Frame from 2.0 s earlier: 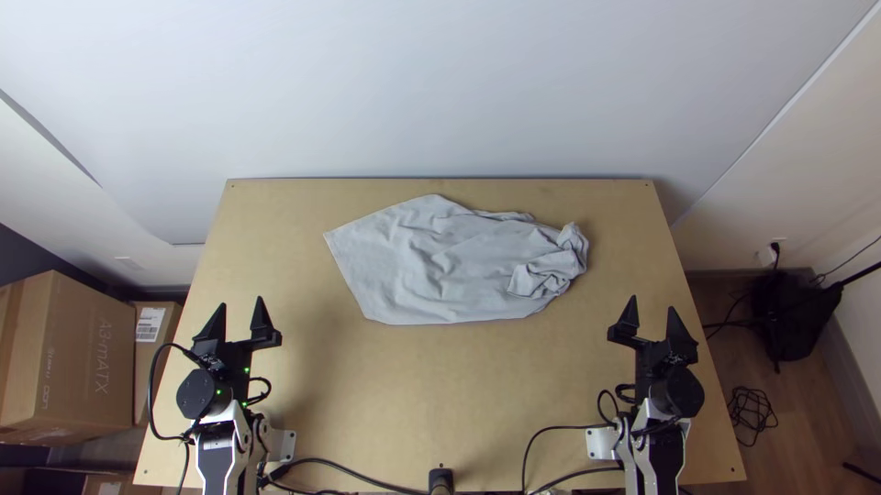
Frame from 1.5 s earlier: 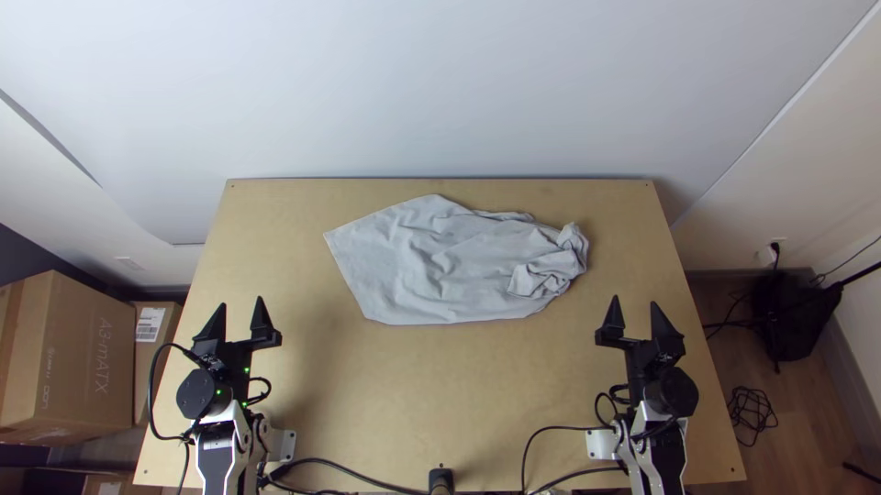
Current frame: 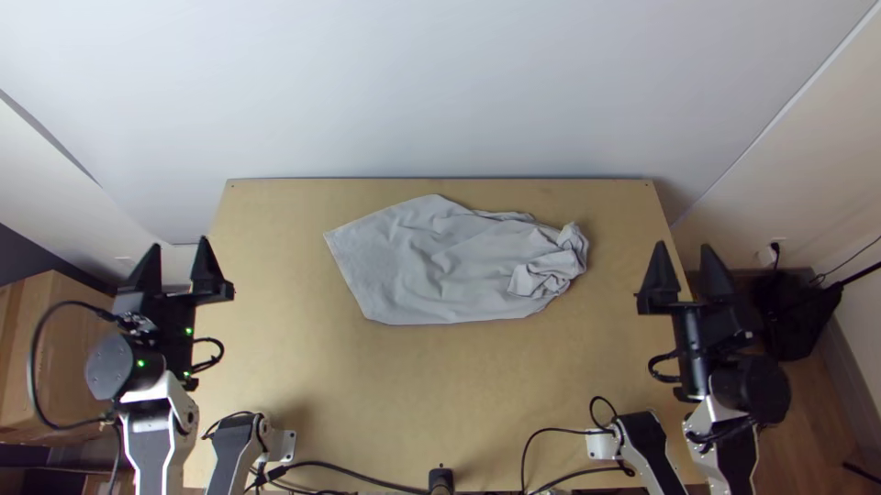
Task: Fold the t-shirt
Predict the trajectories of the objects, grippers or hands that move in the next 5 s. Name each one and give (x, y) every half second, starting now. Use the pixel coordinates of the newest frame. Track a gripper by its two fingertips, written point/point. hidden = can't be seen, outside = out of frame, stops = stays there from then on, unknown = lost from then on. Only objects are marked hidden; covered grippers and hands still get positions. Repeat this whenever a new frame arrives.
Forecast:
robot's left gripper: (164, 242)/(218, 236) (199, 216)/(242, 203) (248, 225)/(283, 207) (276, 228)/(306, 211) (302, 234)/(332, 220) (313, 243)/(343, 231) (323, 244)/(354, 234) (317, 210)/(317, 210) (307, 213)/(307, 213) (304, 220)/(304, 220) (274, 223)/(303, 212)
robot's right gripper: (655, 238)/(704, 241) (619, 199)/(667, 202) (575, 198)/(615, 205) (551, 200)/(582, 215) (544, 206)/(575, 221) (544, 205)/(575, 220) (548, 192)/(578, 211) (520, 183)/(547, 206) (504, 193)/(530, 215) (496, 205)/(520, 225) (495, 200)/(520, 220)

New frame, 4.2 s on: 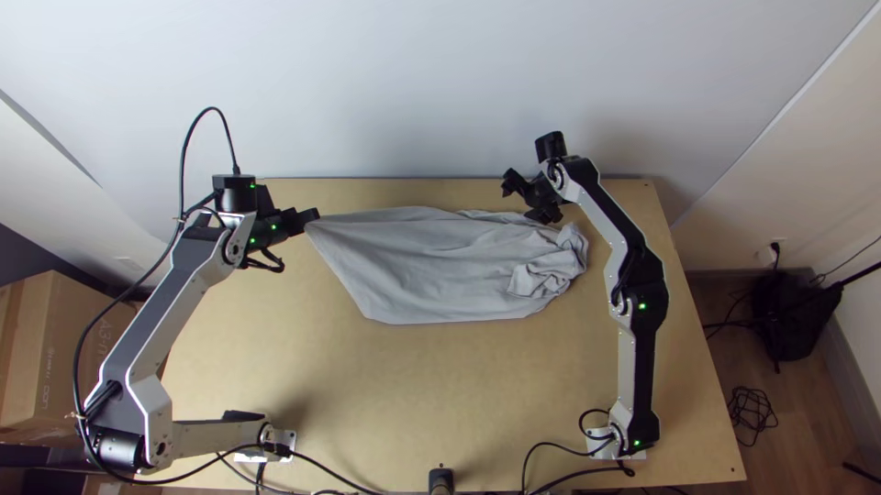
light grey t-shirt: (447, 263) (447, 264) (446, 261) (436, 220) (435, 176) (442, 179) (437, 260) (433, 341) (426, 324) (419, 290) (417, 287)
robot's left gripper: (306, 220)/(306, 220) (303, 222)/(303, 222) (281, 212)/(281, 212) (246, 173)/(279, 164) (197, 88)/(197, 88) outside (136, 211)/(136, 211) (252, 267)/(288, 262) (288, 229)/(292, 228) (277, 191)/(306, 182) (274, 185)/(302, 173)
robot's right gripper: (501, 193)/(526, 215) (494, 202)/(519, 222) (499, 178)/(524, 201) (538, 127)/(565, 155) (627, 53)/(627, 53) (825, 94)/(830, 111) (698, 200)/(725, 208) (569, 252)/(569, 252) (541, 213)/(541, 213) (518, 172)/(543, 186) (546, 156)/(570, 178)

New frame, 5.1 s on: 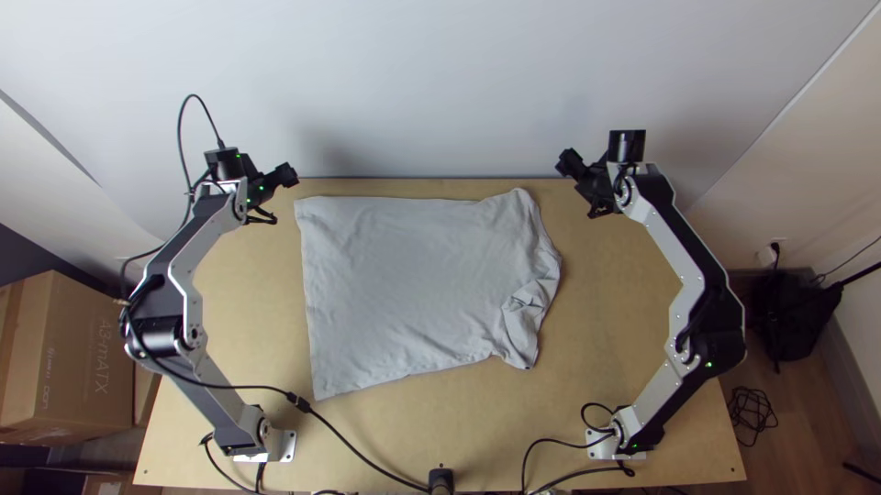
light grey t-shirt: (417, 286) (417, 286) (417, 286) (417, 286) (417, 286) (418, 286) (419, 286) (420, 286) (422, 284) (425, 281) (426, 255)
robot's left gripper: (270, 184)/(299, 170) (277, 201)/(312, 191) (285, 245)/(322, 246) (284, 255)/(322, 257) (283, 264)/(321, 267) (291, 340)/(323, 360) (300, 373)/(329, 398) (297, 385)/(327, 409) (301, 386)/(330, 410) (315, 354)/(346, 372) (289, 285)/(327, 286)
robot's right gripper: (553, 162)/(577, 187) (550, 225)/(583, 249) (531, 262)/(567, 280) (521, 284)/(556, 297) (528, 286)/(564, 296) (542, 294)/(580, 307) (553, 301)/(591, 316) (554, 302)/(593, 316) (557, 300)/(596, 315) (560, 296)/(599, 312) (565, 266)/(604, 282)

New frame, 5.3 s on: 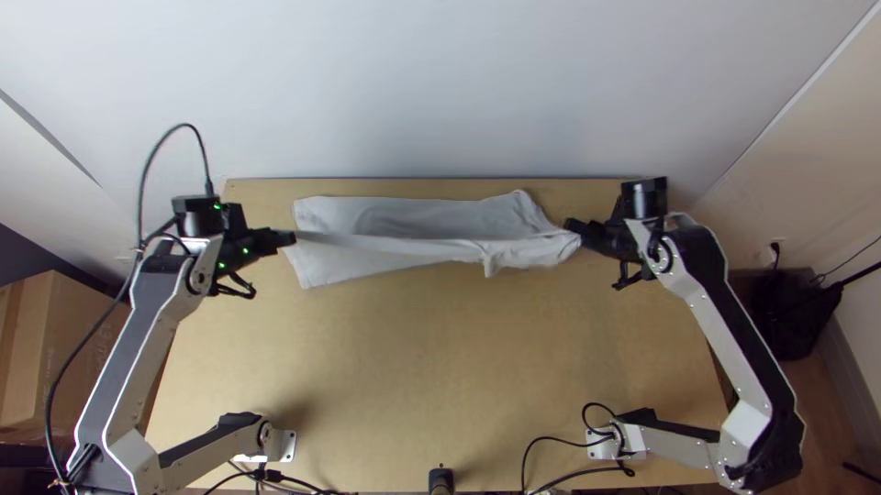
light grey t-shirt: (427, 237) (420, 177) (446, 219) (427, 296) (417, 349) (423, 358) (429, 347) (434, 320) (438, 292) (439, 288) (438, 295)
robot's left gripper: (260, 241)/(300, 234) (188, 142)/(236, 130) (34, 95)/(95, 74) outside (180, 248)/(226, 245) (267, 255)/(305, 257) (289, 243)/(322, 241) (295, 208)/(327, 205) (297, 195)/(327, 191) (298, 202)/(329, 196) (302, 226)/(332, 220)
robot's right gripper: (563, 227)/(601, 242) (603, 103)/(649, 116) (716, 49)/(769, 58) (836, 106)/(873, 102) (573, 208)/(615, 203) (532, 221)/(567, 221) (536, 211)/(567, 217) (530, 183)/(559, 191) (535, 170)/(562, 179) (536, 173)/(563, 185) (536, 192)/(564, 207)

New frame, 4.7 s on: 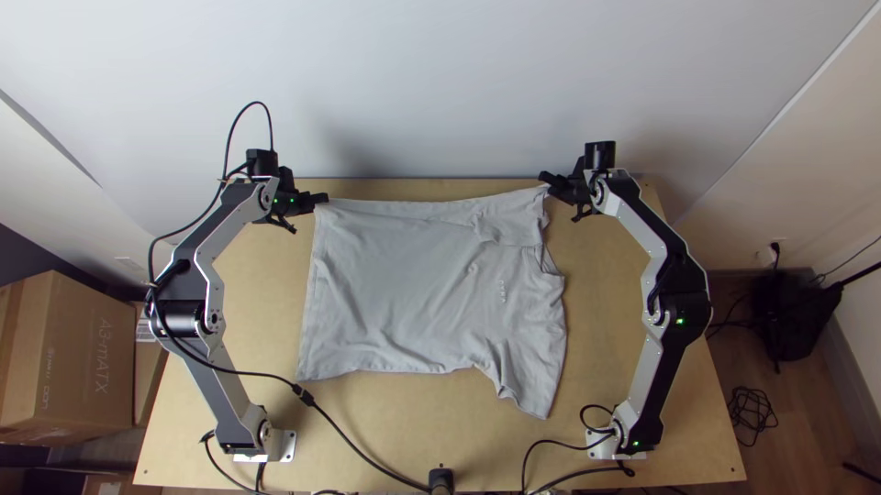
robot's left gripper: (299, 209)/(329, 204) (301, 232)/(331, 227) (297, 249)/(328, 243) (289, 256)/(320, 251) (258, 253)/(292, 248) (247, 253)/(284, 248) (243, 253)/(281, 249) (251, 276)/(289, 276) (259, 342)/(293, 363) (277, 358)/(303, 383) (285, 366)/(311, 390)
robot's right gripper: (536, 181)/(563, 195) (538, 200)/(566, 215) (542, 228)/(570, 243) (551, 235)/(580, 251) (573, 279)/(605, 298) (552, 354)/(587, 369) (537, 374)/(573, 383) (530, 381)/(565, 385) (531, 371)/(567, 376) (535, 367)/(571, 373) (539, 363)/(575, 370)

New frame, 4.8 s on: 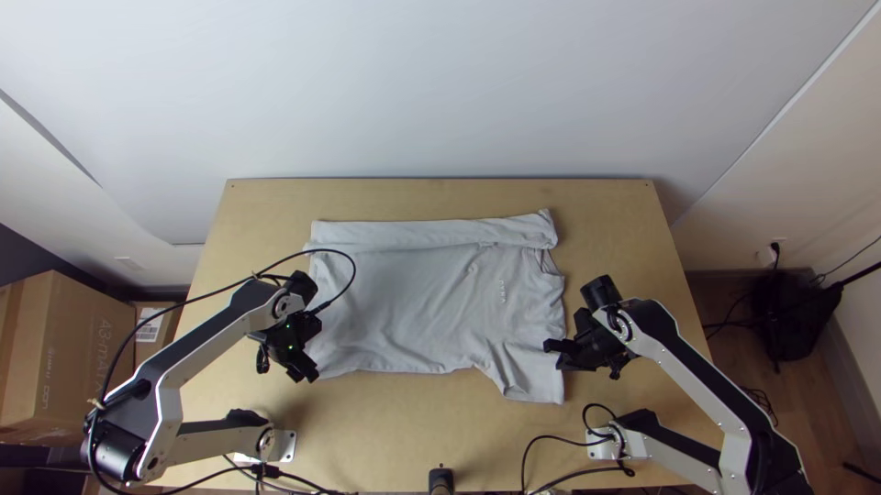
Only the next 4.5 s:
light grey t-shirt: (440, 300) (442, 299) (442, 296) (440, 285) (438, 272) (437, 261) (436, 254) stops
robot's left gripper: (283, 363)/(309, 388) (294, 366)/(319, 390) (288, 361)/(314, 383) (279, 329)/(309, 349) (278, 290)/(311, 307) (284, 247)/(318, 260) (296, 222)/(328, 232) (301, 227)/(333, 234) (287, 208)/(320, 212) (288, 220)/(314, 214)
robot's right gripper: (538, 364)/(574, 370) (543, 361)/(579, 368) (559, 347)/(594, 356) (564, 331)/(600, 338) (559, 282)/(594, 289) (545, 238)/(579, 245) (529, 210)/(560, 218) (525, 219)/(555, 226) (544, 194)/(576, 204) (555, 180)/(578, 202)

